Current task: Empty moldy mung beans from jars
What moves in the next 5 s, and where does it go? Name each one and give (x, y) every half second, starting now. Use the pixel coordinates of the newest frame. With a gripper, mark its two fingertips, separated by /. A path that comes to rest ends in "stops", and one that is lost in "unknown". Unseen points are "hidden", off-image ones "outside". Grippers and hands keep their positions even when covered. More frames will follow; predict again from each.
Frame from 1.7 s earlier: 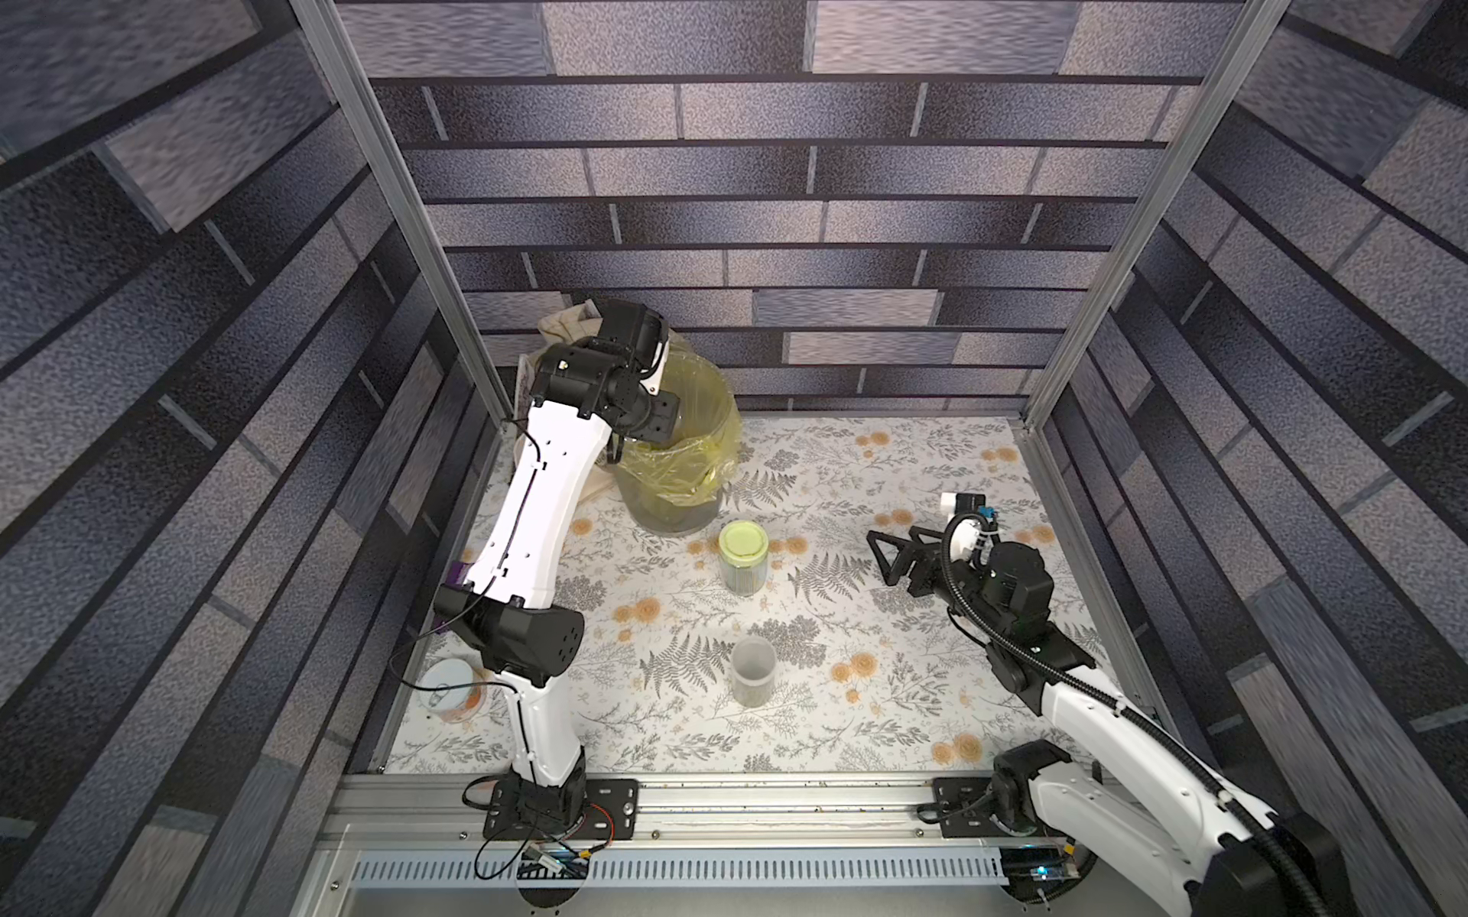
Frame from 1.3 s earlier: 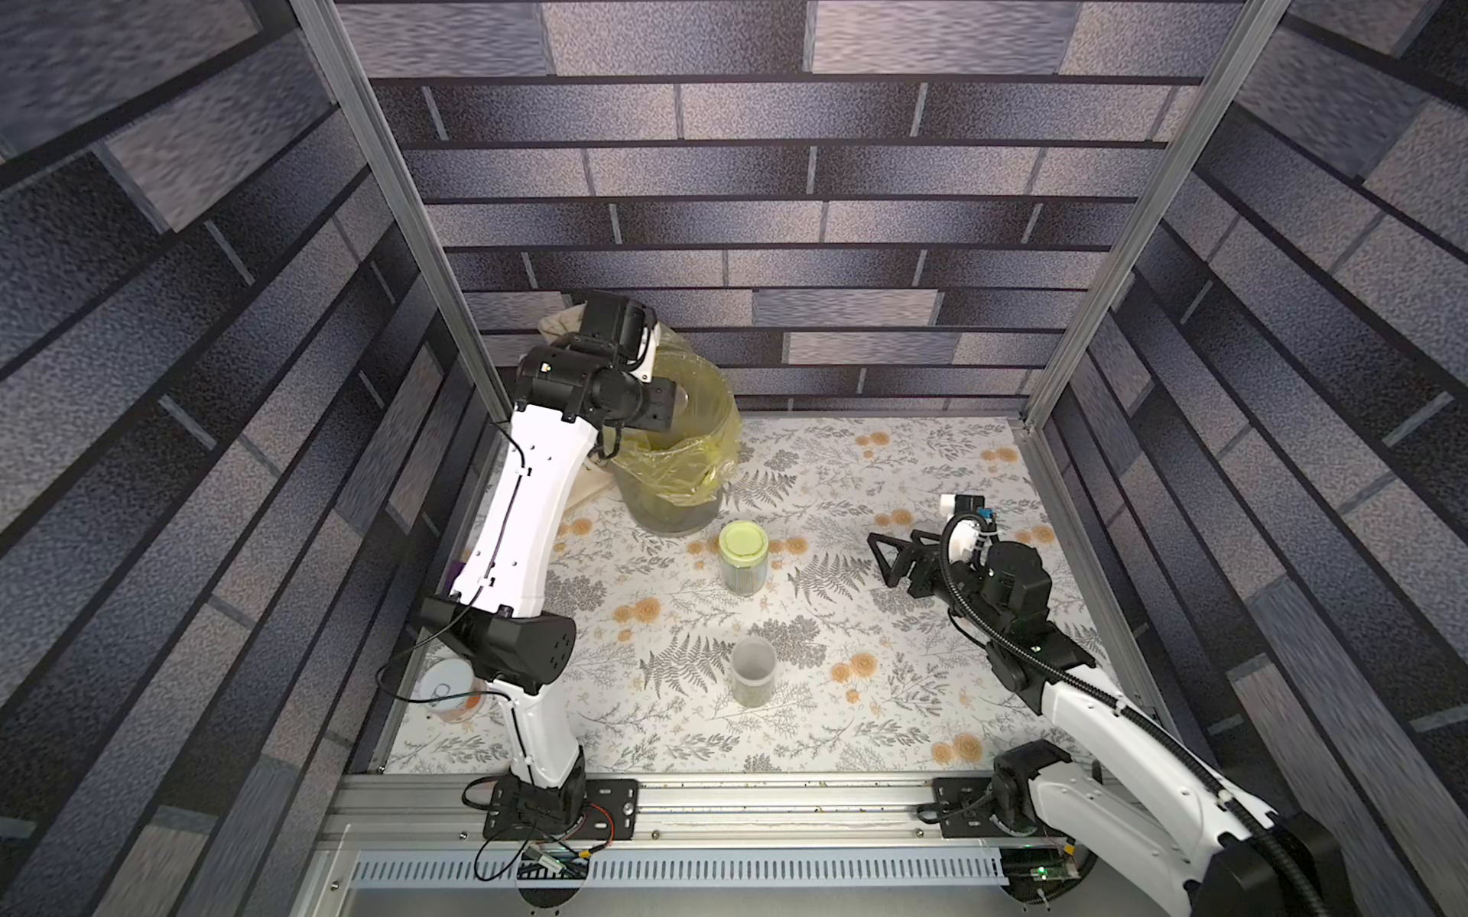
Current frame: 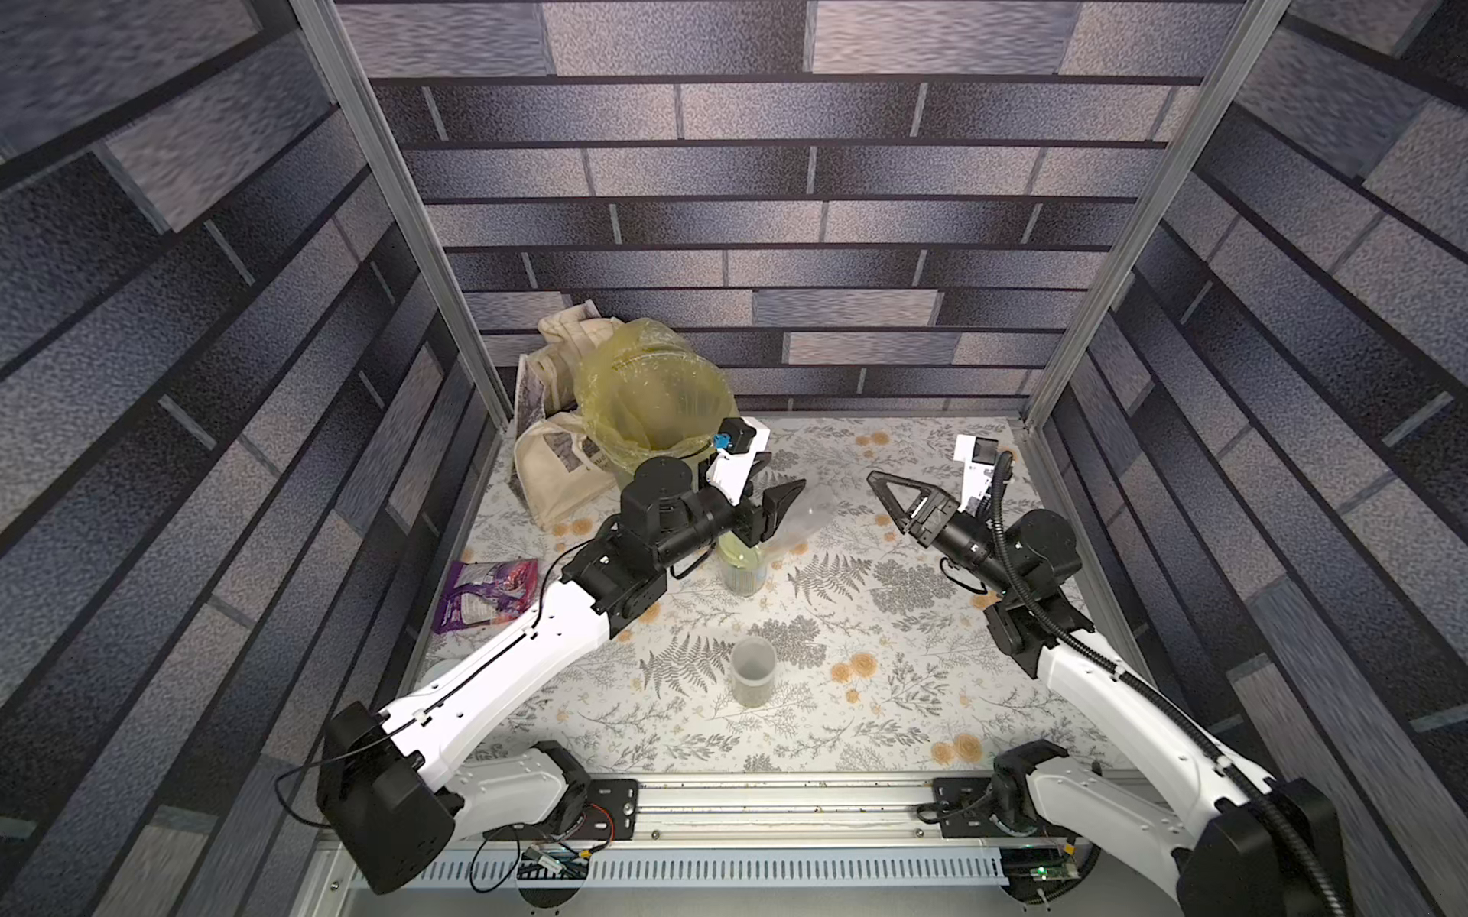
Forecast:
empty clear plastic jar: (789, 518) (770, 578) (736, 633) (699, 663) (693, 672) (693, 683) (696, 693) (700, 696) (706, 697) stops
robot's left gripper: (771, 459)/(803, 484) (783, 460)/(822, 494) (767, 457)/(818, 497) (707, 451)/(769, 483) (632, 587)/(693, 609) (630, 606)/(690, 626) (652, 628)/(710, 653) (660, 671)/(716, 698) (675, 684)/(721, 706) (675, 694)/(716, 713) (677, 680)/(708, 693)
robot's right gripper: (871, 475)/(879, 477) (876, 465)/(885, 473) (878, 477)/(901, 488) (886, 489)/(916, 499) (865, 499)/(899, 508) (864, 489)/(894, 493) (863, 495)/(893, 497) (864, 496)/(895, 501) (866, 495)/(897, 501) stops

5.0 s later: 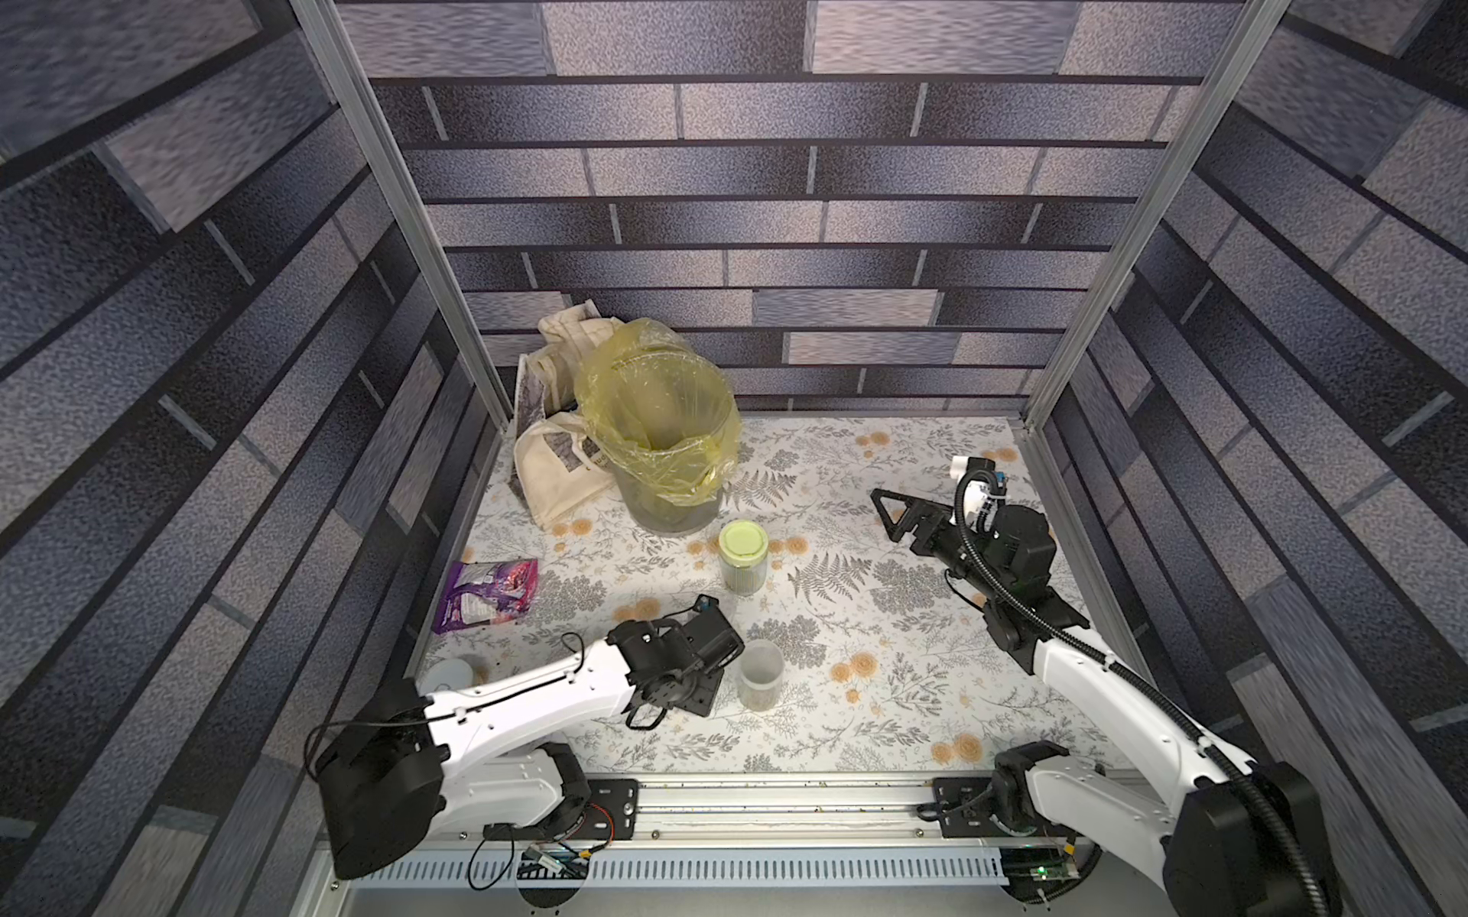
empty clear plastic jar: (713, 690) (735, 565) (770, 478) (826, 447) (842, 452) (878, 479) (883, 475) (894, 470) stops
robot's left gripper: (677, 680)/(708, 693) (661, 619)/(695, 630) (752, 511)/(782, 532) (791, 486)/(818, 509) (809, 491)/(833, 515) (830, 513)/(850, 541) (833, 508)/(855, 538) (836, 485)/(876, 534) (734, 456)/(795, 493) (697, 470)/(760, 500) (690, 474)/(753, 502)
robot's right gripper: (875, 492)/(906, 500) (857, 490)/(877, 491) (852, 462)/(844, 456) (852, 461)/(848, 454) (850, 463)/(849, 452) (850, 467)/(853, 455) (854, 462)/(856, 453) (853, 460)/(861, 455) (876, 460)/(901, 457) stops

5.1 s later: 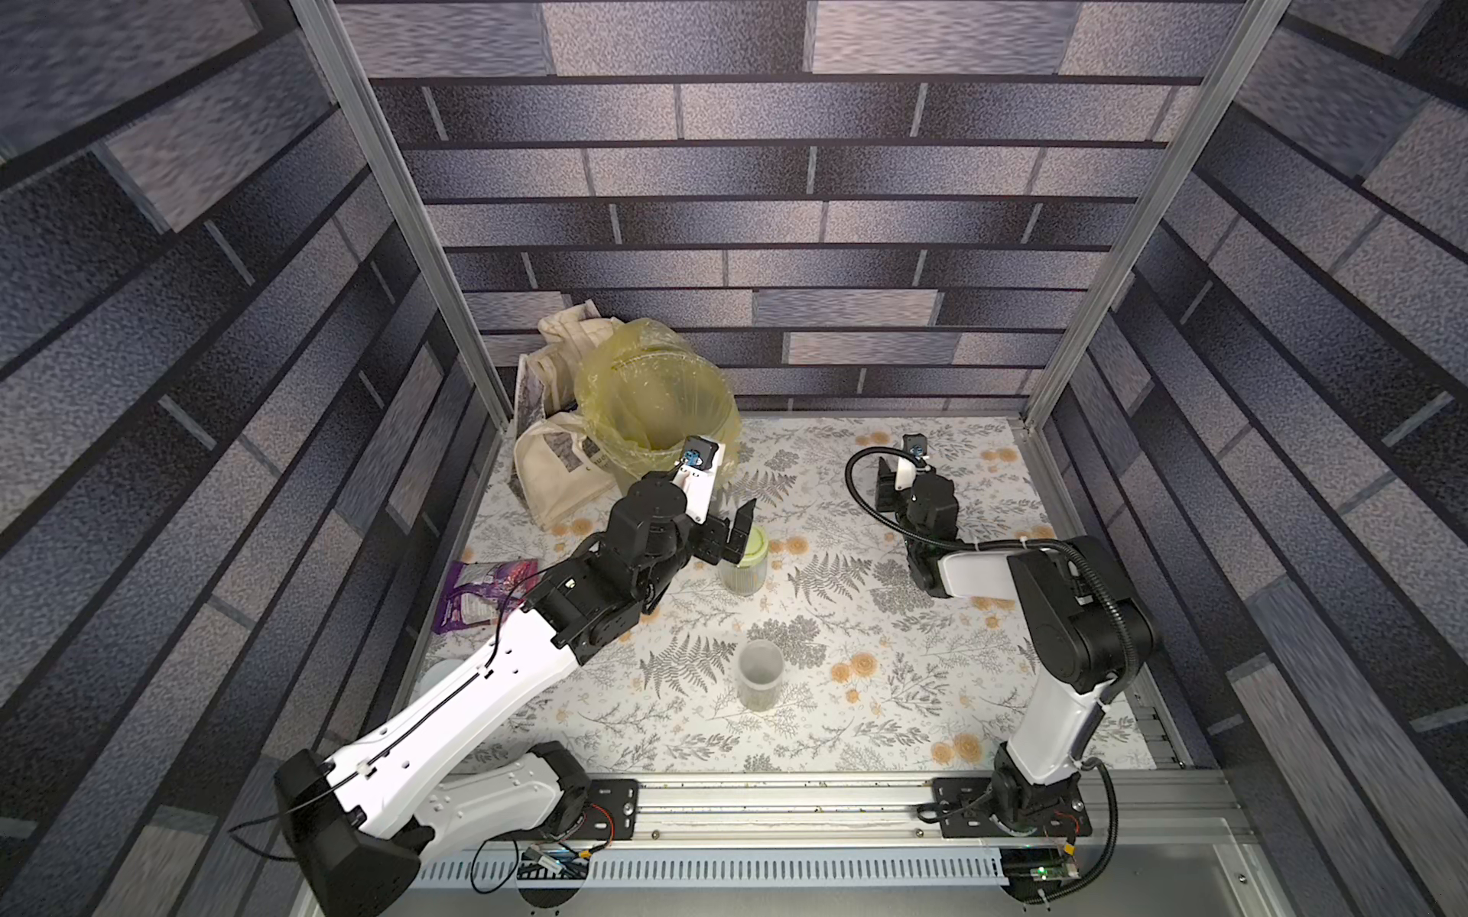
robot's left gripper: (689, 476)/(752, 503) (682, 476)/(745, 501) (676, 476)/(740, 499) (675, 476)/(739, 499) (679, 478)/(742, 501) (679, 478)/(742, 501) (689, 490)/(750, 516) (707, 515)/(764, 545) (717, 523)/(772, 550) (719, 536)/(771, 563) (710, 537)/(762, 563)
robot's right gripper: (881, 459)/(909, 458) (882, 451)/(909, 450) (879, 447)/(913, 445) (882, 445)/(916, 444) (874, 453)/(928, 454) (886, 446)/(943, 447) (880, 470)/(943, 465) (870, 533)/(929, 510) (856, 571)/(905, 541) (854, 582)/(901, 550) (851, 585)/(896, 555)

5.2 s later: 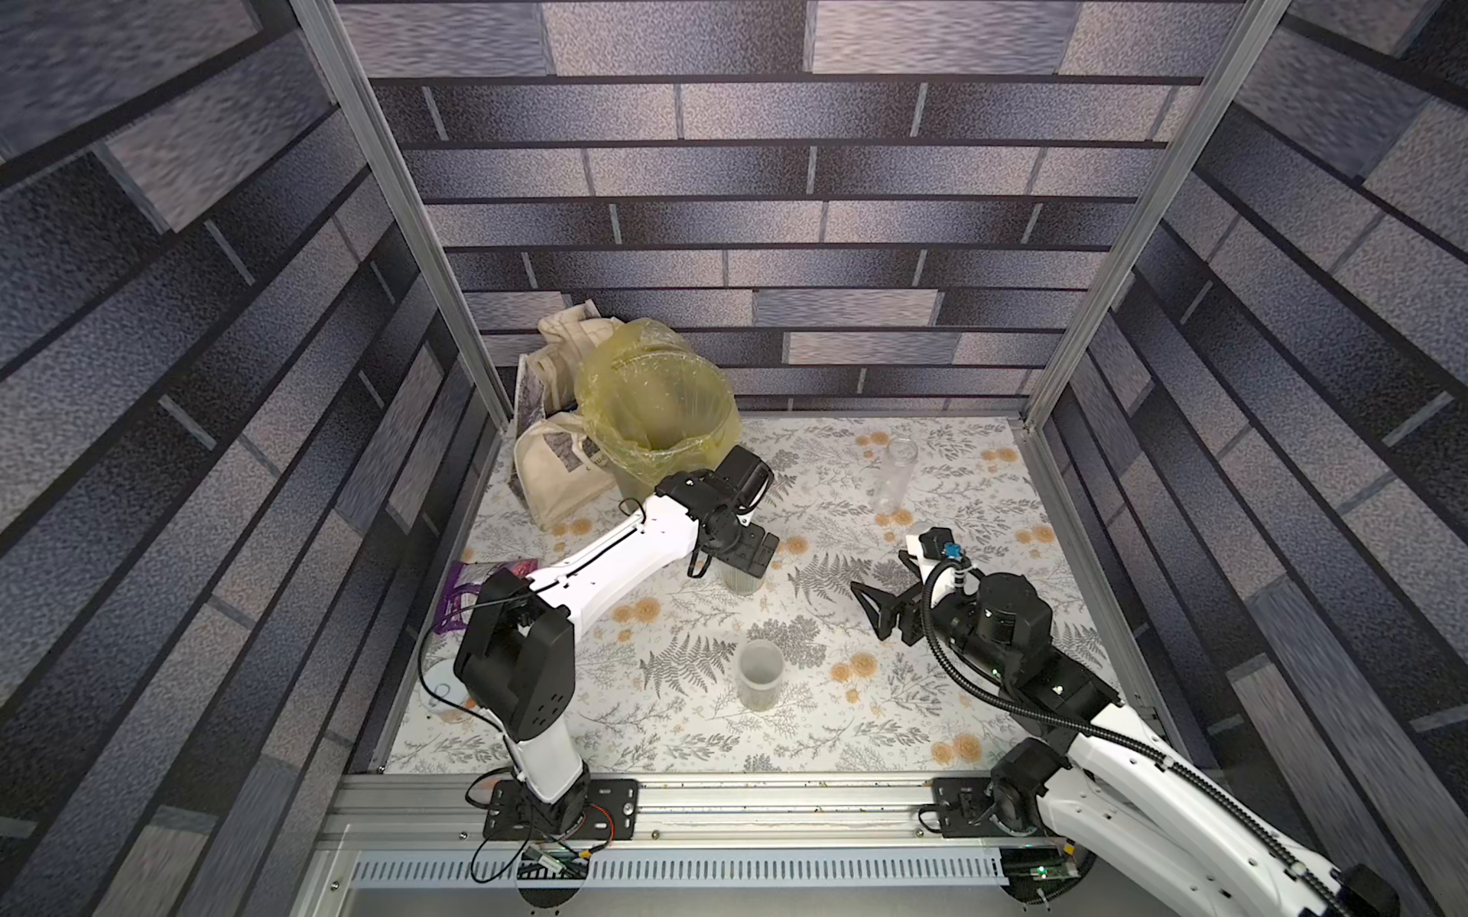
jar with green lid: (743, 557) (743, 555) (743, 554) (757, 525) (778, 502) (796, 497) (802, 491) (809, 484) stops
robot's left gripper: (709, 536)/(761, 560) (716, 535)/(763, 555) (720, 539)/(762, 557) (734, 511)/(777, 530) (751, 485)/(796, 508) (764, 487)/(808, 511) (771, 479)/(815, 503) (780, 466)/(823, 486) (781, 462)/(825, 477) (768, 449)/(821, 470) (762, 445)/(815, 468)
robot's right gripper: (851, 585)/(896, 555) (852, 586)/(896, 557) (853, 586)/(897, 558) (834, 579)/(876, 546) (804, 561)/(837, 515) (783, 547)/(811, 497) (781, 540)/(808, 489) (784, 520)/(807, 477) stops

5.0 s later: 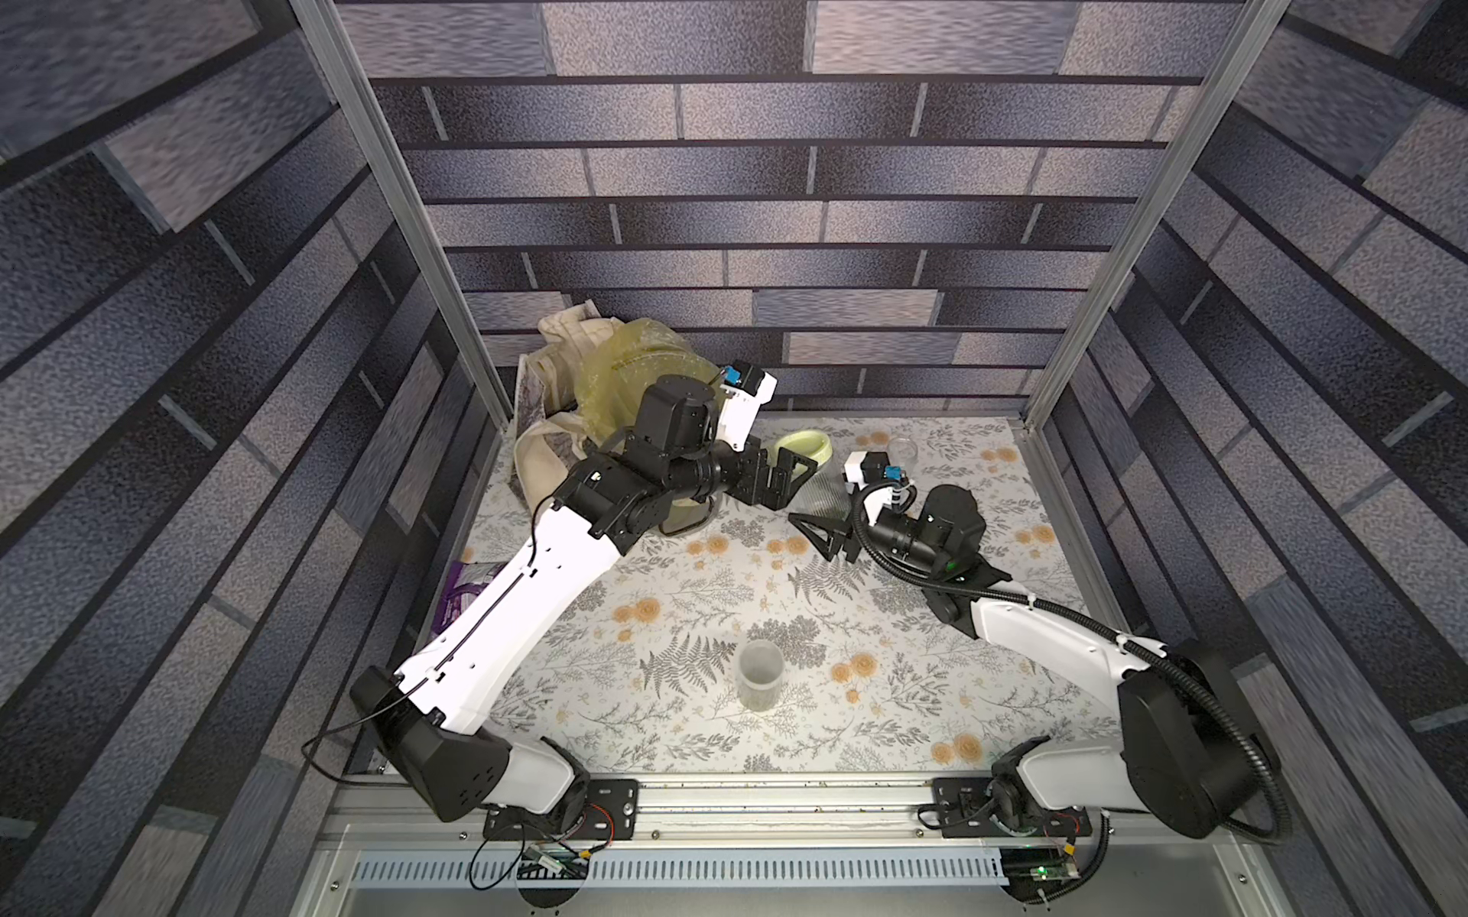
robot's left gripper: (762, 445)/(815, 468) (740, 448)/(793, 474) (765, 440)/(811, 471) (781, 436)/(825, 470) (794, 437)/(830, 466) (801, 436)/(837, 464) (807, 446)/(846, 476) (809, 445)/(851, 477) (801, 445)/(841, 480) (787, 442)/(829, 474) (789, 438)/(831, 470)

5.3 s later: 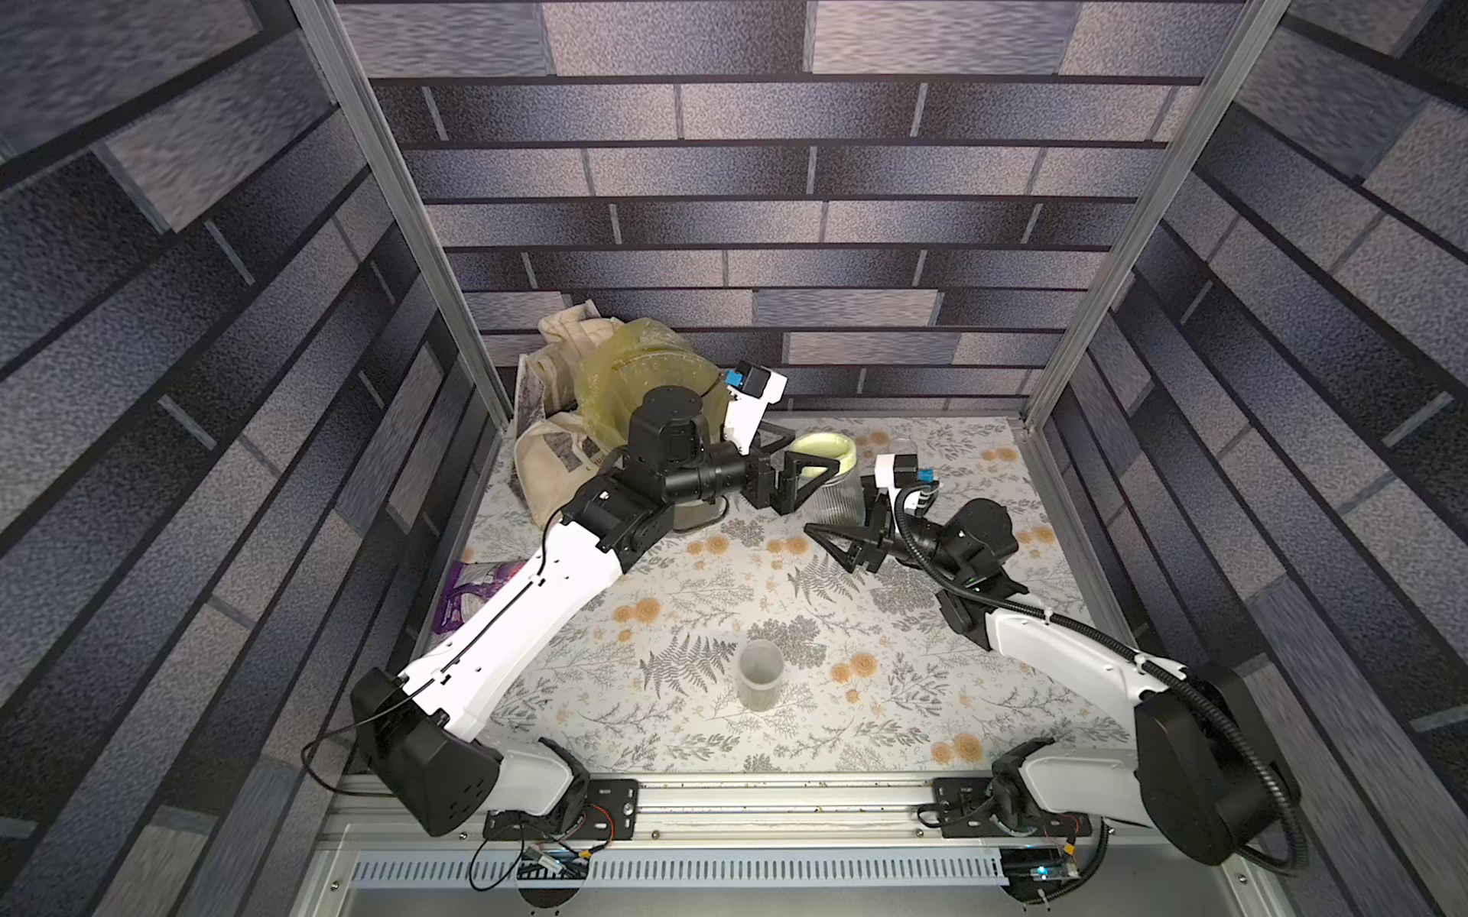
robot's left gripper: (793, 436)/(835, 465) (803, 441)/(845, 470) (812, 445)/(850, 472) (822, 445)/(860, 471) (816, 447)/(859, 478) (811, 443)/(850, 471) (813, 442)/(851, 470) (813, 445)/(851, 472) (813, 445)/(850, 470) (813, 439)/(850, 459) (804, 436)/(842, 454)

